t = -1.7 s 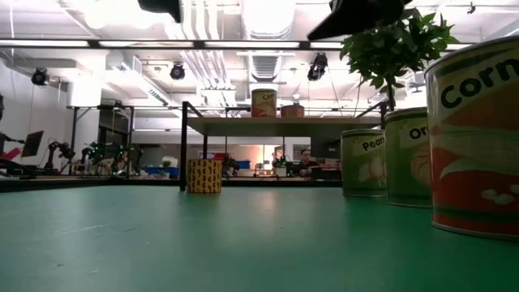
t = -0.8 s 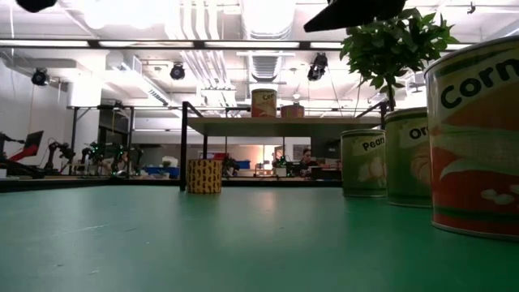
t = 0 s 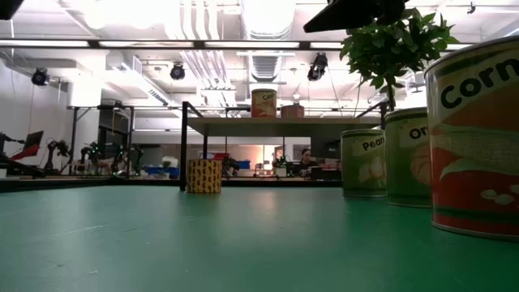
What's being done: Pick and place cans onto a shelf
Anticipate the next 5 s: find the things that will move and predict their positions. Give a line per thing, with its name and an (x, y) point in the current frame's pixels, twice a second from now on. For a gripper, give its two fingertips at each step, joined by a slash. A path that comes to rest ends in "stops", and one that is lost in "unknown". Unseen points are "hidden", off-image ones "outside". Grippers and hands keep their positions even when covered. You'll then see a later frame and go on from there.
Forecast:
red tomato can: hidden hidden hidden hidden hidden (23, 91) (122, 55) (143, 52) (164, 99) (200, 142) (236, 173)
robot's left gripper: outside outside outside outside outside outside/(3, 67) (111, 34)/(139, 22) (129, 35)/(156, 24) (151, 35)/(177, 22) (188, 29)/(205, 19) (194, 100)/(215, 95)
robot's right gripper: (305, 28)/(305, 28) (304, 27)/(304, 27) (304, 28)/(304, 28) (305, 28)/(305, 28) (305, 30)/(305, 30) (305, 30)/(305, 30) (318, 29)/(318, 29) (325, 31)/(325, 31) (328, 33)/(328, 33) (334, 38)/(334, 38) (333, 37)/(333, 37)

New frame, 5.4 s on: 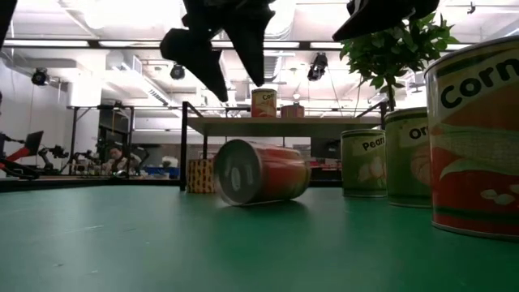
red tomato can: (262, 173) (281, 173) (279, 160) (278, 148) (273, 113) (261, 46) (259, 71) (257, 92) stops
robot's left gripper: (227, 100)/(256, 86) (249, 120)/(290, 101) (265, 138)/(308, 119) (261, 177)/(301, 174) (267, 107)/(295, 105) (253, 57)/(280, 59) (245, 74)/(269, 70) (245, 94)/(269, 92) (245, 99)/(271, 97) (243, 99)/(274, 96) (235, 76)/(267, 72)

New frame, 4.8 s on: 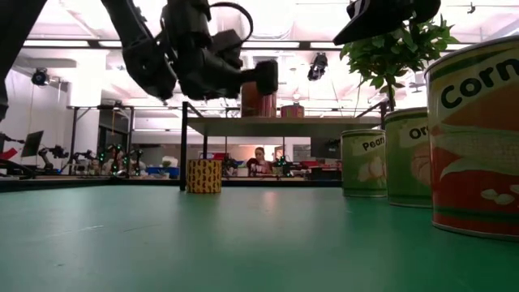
robot's left gripper: (237, 88)/(268, 85) (231, 50)/(263, 42) (241, 34)/(252, 28) (238, 84)/(238, 84) (249, 90)/(249, 90) (250, 89)/(250, 89) (261, 89)/(261, 89) (265, 91)/(265, 91) (267, 94)/(267, 94) (261, 59)/(261, 59) (205, 19)/(205, 19)
robot's right gripper: (334, 42)/(334, 42) (334, 42)/(334, 42) (334, 42)/(334, 42) (331, 37)/(331, 37) (331, 37)/(331, 37) (331, 37)/(331, 37) (331, 37)/(331, 37) (331, 38)/(331, 38) (331, 38)/(331, 38) (325, 37)/(325, 37) (289, 24)/(289, 24)

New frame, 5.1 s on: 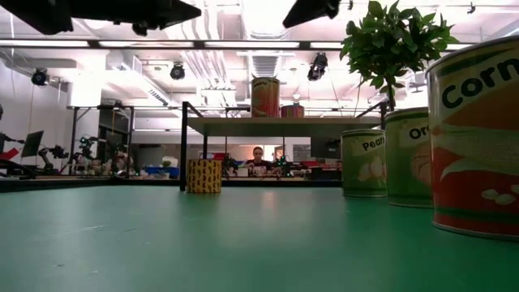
robot's left gripper: (199, 13)/(199, 13) (191, 18)/(191, 18) (187, 15)/(187, 15) (188, 16)/(188, 16) (188, 17)/(188, 17) (188, 17)/(188, 17) (188, 17)/(188, 17) (188, 21)/(188, 21) stops
robot's right gripper: (283, 27)/(283, 27) (260, 67)/(260, 67) (264, 76)/(264, 76) (278, 75)/(278, 75) (286, 85)/(286, 85) (280, 89)/(280, 89) (280, 81)/(280, 81) (294, 74)/(294, 74) (352, 106)/(352, 106) (368, 116)/(368, 118) (383, 129)/(382, 131)

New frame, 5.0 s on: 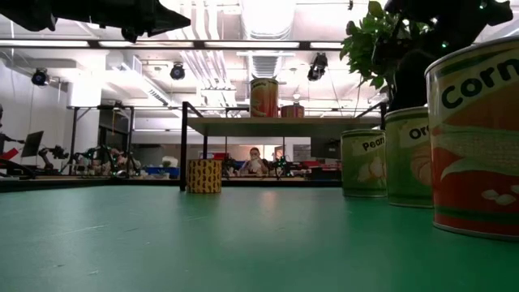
green pears can: (364, 163) (364, 163) (364, 163) (348, 135) (328, 100) (288, 84) (266, 78) (268, 86) (271, 93) stops
robot's right gripper: (383, 129)/(382, 131) (376, 142)/(377, 143) (362, 135)/(364, 140) (363, 144)/(365, 146) (329, 78)/(334, 90) (276, 52)/(286, 60) (260, 59)/(275, 68) (263, 72)/(279, 79) (262, 81)/(281, 86) (263, 72)/(282, 79) (284, 57)/(300, 63)

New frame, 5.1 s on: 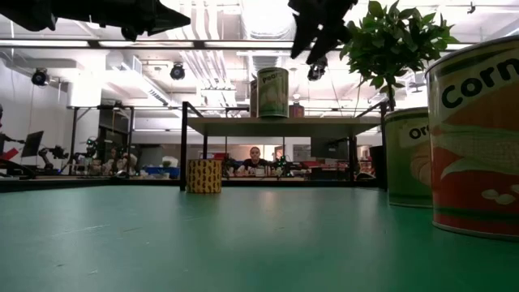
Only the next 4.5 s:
robot's right gripper: (292, 60)/(306, 65) (301, 75)/(304, 75) (293, 83)/(293, 83) (286, 79)/(286, 79) (284, 80)/(284, 80) (282, 82)/(282, 82) (290, 54)/(290, 54) (350, 70)/(350, 70) (424, 75)/(424, 75) (456, 115)/(456, 115)

